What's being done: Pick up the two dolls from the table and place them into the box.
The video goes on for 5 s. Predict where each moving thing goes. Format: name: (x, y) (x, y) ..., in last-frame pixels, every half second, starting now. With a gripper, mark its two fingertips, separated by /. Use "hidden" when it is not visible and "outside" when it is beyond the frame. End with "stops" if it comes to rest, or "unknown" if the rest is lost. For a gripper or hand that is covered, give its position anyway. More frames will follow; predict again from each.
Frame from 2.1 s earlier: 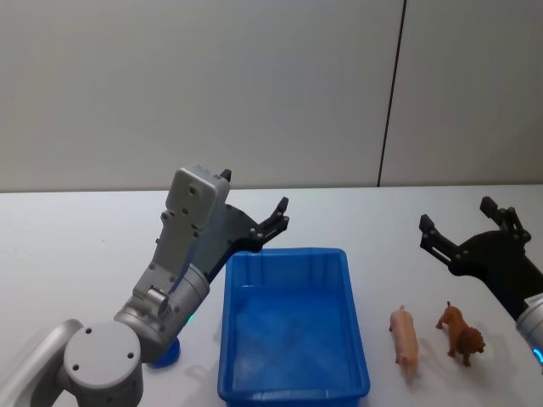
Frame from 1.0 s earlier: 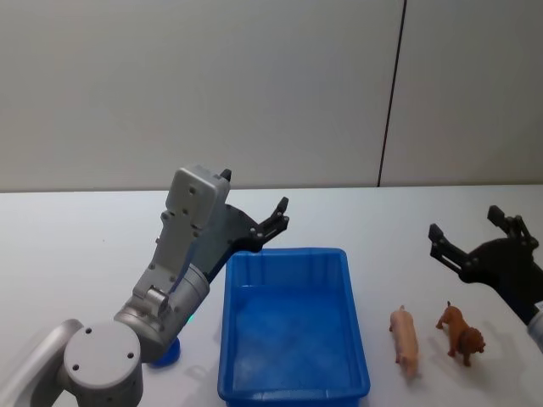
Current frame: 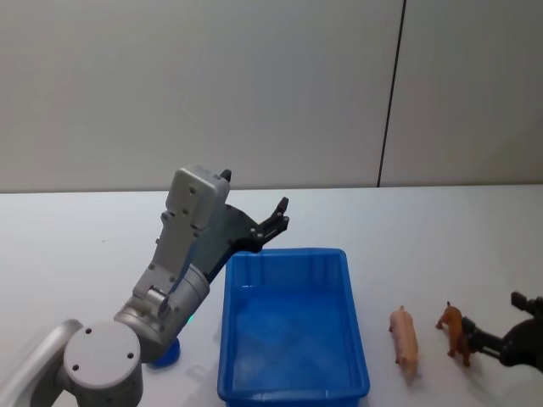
brown toy lion: (461, 334) (461, 334) (461, 334) (456, 317) (426, 278) (379, 292) (330, 345) (318, 358) stops
robot's right gripper: (465, 325)/(512, 300) (458, 349)/(501, 323) (455, 348)/(484, 330) (456, 337)/(473, 325) (431, 295)/(449, 282) (366, 275)/(383, 259) (309, 304)/(331, 277) (305, 304)/(342, 265) (349, 305)/(389, 271) (382, 336)/(422, 304) (394, 362)/(434, 331)

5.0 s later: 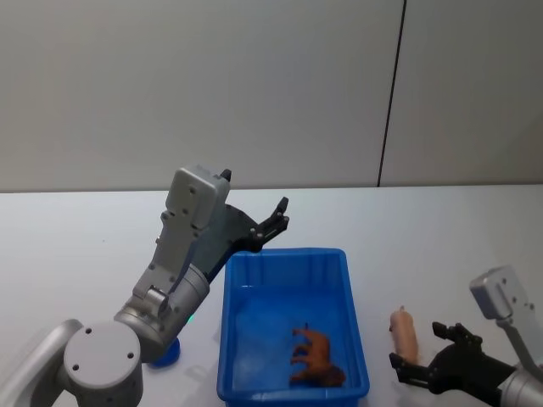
pink toy pig: (405, 340) (403, 338) (398, 327) (385, 298) (347, 265) (300, 296) (287, 294) stops
robot's left gripper: (228, 171)/(282, 199) (228, 171)/(282, 199) (228, 171)/(282, 199) (228, 171)/(282, 199) (228, 171)/(282, 199) (228, 171)/(282, 199) (228, 171)/(282, 199) (228, 171)/(282, 199) (208, 180)/(262, 209) (166, 216)/(221, 241) (149, 255)/(202, 278)
robot's right gripper: (394, 362)/(434, 331) (397, 365)/(425, 344) (405, 356)/(417, 348) (397, 320)/(408, 312) (358, 280)/(369, 270) (309, 287)/(331, 265) (314, 286)/(353, 249) (367, 279)/(406, 246) (392, 278)/(433, 247) (400, 277)/(440, 247) (402, 277)/(443, 247)

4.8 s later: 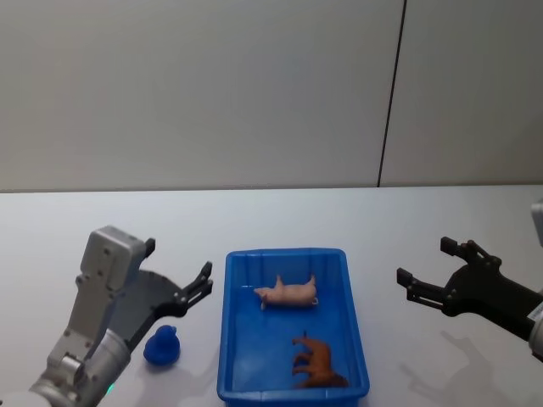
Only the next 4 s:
blue rubber duck: (162, 347) (162, 347) (162, 347) (163, 346) (164, 346) (165, 345) (177, 318) (203, 306) (252, 315)
robot's left gripper: (152, 240)/(206, 264) (150, 275)/(200, 298) (151, 310)/(198, 334) (145, 323)/(190, 347) (147, 325)/(190, 350) (158, 330)/(185, 346) (167, 319)/(188, 333) (195, 262)/(212, 274) (243, 210)/(278, 236)

